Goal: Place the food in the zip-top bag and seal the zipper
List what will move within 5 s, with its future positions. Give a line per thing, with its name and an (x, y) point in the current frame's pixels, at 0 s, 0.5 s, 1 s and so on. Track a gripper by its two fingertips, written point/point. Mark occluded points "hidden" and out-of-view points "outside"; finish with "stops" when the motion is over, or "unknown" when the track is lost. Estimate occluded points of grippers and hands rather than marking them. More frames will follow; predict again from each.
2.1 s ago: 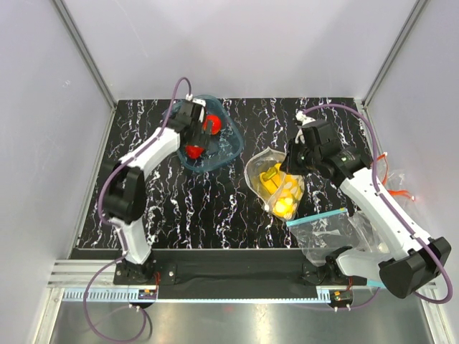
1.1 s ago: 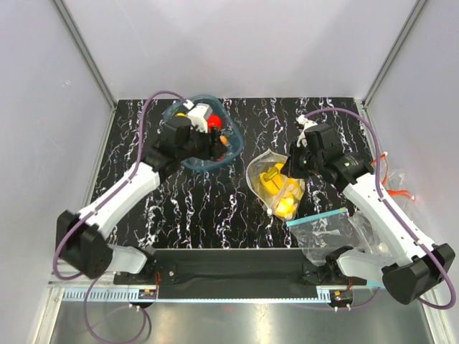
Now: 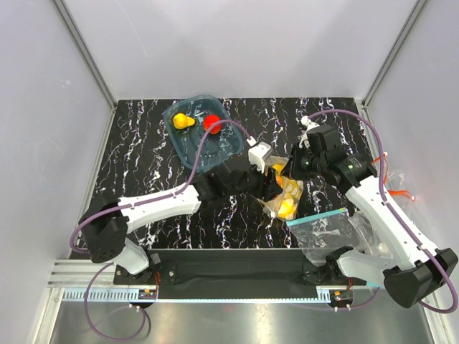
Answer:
red-orange pear: (273, 186) (272, 189) (270, 191) (270, 193) (268, 191) stops
yellow pear: (183, 121) (183, 121) (183, 121) hidden hidden hidden (187, 122) (193, 121) (193, 121) (193, 125) (192, 136)
robot's left gripper: (271, 182)/(282, 190) (266, 183)/(285, 194) (240, 153)/(254, 157) (191, 125)/(214, 125) (185, 117)/(207, 119) (167, 117)/(188, 118) (183, 129)/(195, 129) (178, 123)/(198, 123) (179, 118)/(199, 115) (186, 118)/(199, 116) (185, 132)/(196, 130)

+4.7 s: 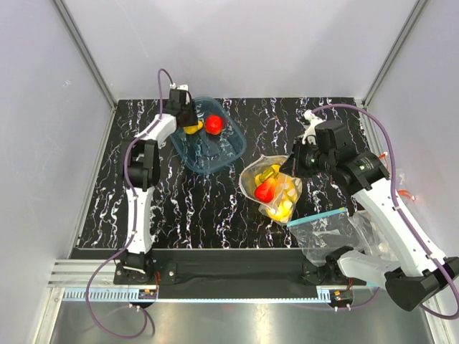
polka-dot zip-top bag: (273, 186) (271, 188) (271, 188) (273, 188) (275, 188) (284, 188) (287, 191) (280, 191) stops
red-orange pear: (265, 191) (264, 192) (264, 192) (265, 192) (266, 191) hidden (276, 179) (271, 181) (268, 183) (270, 183) (272, 181)
yellow pear: (192, 127) (199, 139) (219, 147) (252, 171) (269, 181) (275, 191) (263, 193) (259, 189) (259, 186) (262, 188) (263, 185)
robot's left gripper: (187, 123)/(196, 122) (186, 134)/(197, 133) (209, 139)/(219, 141) (241, 163)/(252, 170) (256, 171)/(268, 178) (269, 181)/(280, 189) (266, 176)/(285, 189) (255, 167)/(276, 182) (248, 197)/(268, 213) (254, 200)/(273, 213) (264, 197)/(275, 203)

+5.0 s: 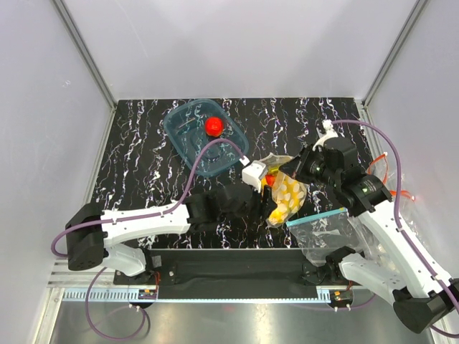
polka-dot zip-top bag: (281, 188) (282, 191) (278, 191) (271, 199) (267, 203) (266, 203) (269, 197) stops
red-orange pear: (272, 181) (276, 184) (279, 199) (270, 211) (265, 215) (264, 216) (267, 212) (269, 210) stops
yellow pear: (263, 186) (266, 181) (266, 183) hidden hidden hidden (261, 194) stops
robot's left gripper: (263, 197)/(276, 204) (267, 196)/(267, 196) (262, 185)/(262, 185) (258, 193)/(258, 193) (257, 202)/(257, 202) (254, 202)/(254, 202) (228, 181)/(247, 205) (191, 144)/(217, 151) (196, 125)/(218, 128) (204, 123)/(224, 126) (204, 129)/(220, 132)
robot's right gripper: (281, 167)/(281, 167) (283, 170)/(283, 170) (290, 168)/(290, 168) (294, 164)/(301, 165) (286, 163)/(301, 164) (280, 174)/(283, 174) (285, 172)/(285, 172) stops

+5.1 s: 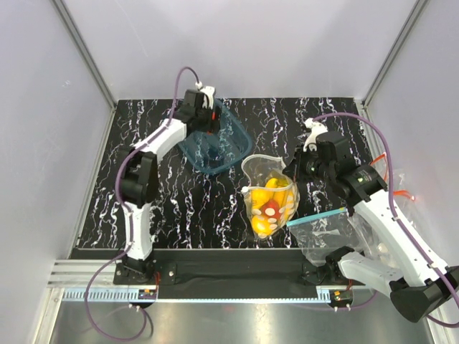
polka-dot zip-top bag: (270, 194) (271, 194) (273, 194) (276, 194) (280, 193) (283, 193) (285, 193) (286, 193) (278, 194) (256, 198) (255, 200)
yellow pear: (262, 196) (262, 195) (265, 194) (268, 195) (271, 195) (273, 195) (274, 195) (276, 195) (271, 194) (252, 195) (251, 198)
round red fruit: (211, 122) (234, 124) (271, 160) (274, 189) (277, 209) (279, 209) (279, 209) (279, 209) (268, 208) (240, 207) (239, 210)
robot's left gripper: (202, 124)/(218, 127) (226, 125)/(243, 134) (262, 158)/(276, 171) (267, 173)/(280, 190) (251, 174)/(266, 195) (234, 196)/(250, 213) (246, 189)/(258, 202) (254, 190)/(259, 195) (253, 189)/(253, 189) (240, 183)/(240, 183) (239, 186)/(239, 186)
robot's right gripper: (285, 171)/(285, 171) (286, 170)/(286, 170) (288, 169)/(288, 169) (291, 169)/(291, 169) (295, 168)/(295, 168) (300, 171)/(300, 171) (301, 172)/(301, 172) (302, 172)/(302, 172) (307, 174)/(309, 175) (291, 178)/(304, 173) (260, 181)/(264, 168)

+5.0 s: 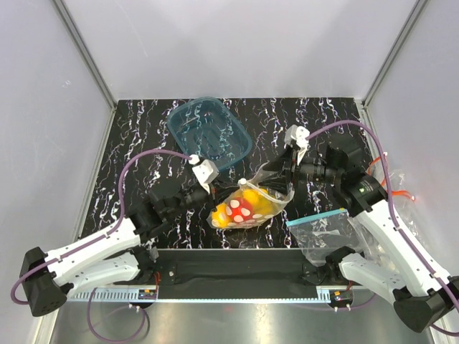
polka-dot zip-top bag: (255, 201) (251, 205) (250, 205) (250, 206) (250, 206) (250, 206) (241, 204) (229, 202) (220, 199) (208, 184) (209, 171)
red-orange pear: hidden hidden hidden hidden hidden hidden (227, 219) (222, 217) (214, 213) (203, 200) (203, 193)
yellow pear: (251, 198) (248, 201) (247, 201) (247, 200) (247, 200) (247, 200) (242, 201) (233, 201) (224, 198) (212, 185) (214, 181)
round red fruit: (239, 210) (237, 211) (237, 212) (236, 213) (236, 214) (236, 214) (226, 206) (214, 199) (205, 196) (192, 186) (192, 178)
robot's left gripper: (239, 186)/(239, 186) (235, 188)/(235, 188) (235, 189)/(235, 189) (235, 189)/(236, 190) (233, 187)/(239, 198) (238, 189)/(238, 189) (222, 181)/(222, 181) (198, 171)/(198, 171) (188, 168)/(188, 168) (170, 159)/(170, 159) (152, 140)/(178, 139)
robot's right gripper: (259, 181)/(263, 168) (246, 191)/(245, 179) (240, 190)/(239, 180) (238, 184)/(238, 184) (237, 186)/(237, 186) (237, 186)/(237, 186) (237, 184)/(237, 184) (253, 190)/(253, 190) (266, 198)/(266, 198) (250, 171)/(250, 171) (255, 130)/(280, 127)

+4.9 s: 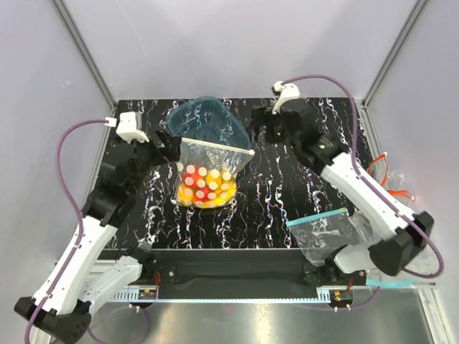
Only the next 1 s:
robot's left gripper: (152, 139)/(179, 136) (146, 164)/(172, 171) (150, 185)/(175, 193)
robot's right gripper: (249, 129)/(273, 125) (294, 151)/(318, 153) (311, 178)/(334, 183)

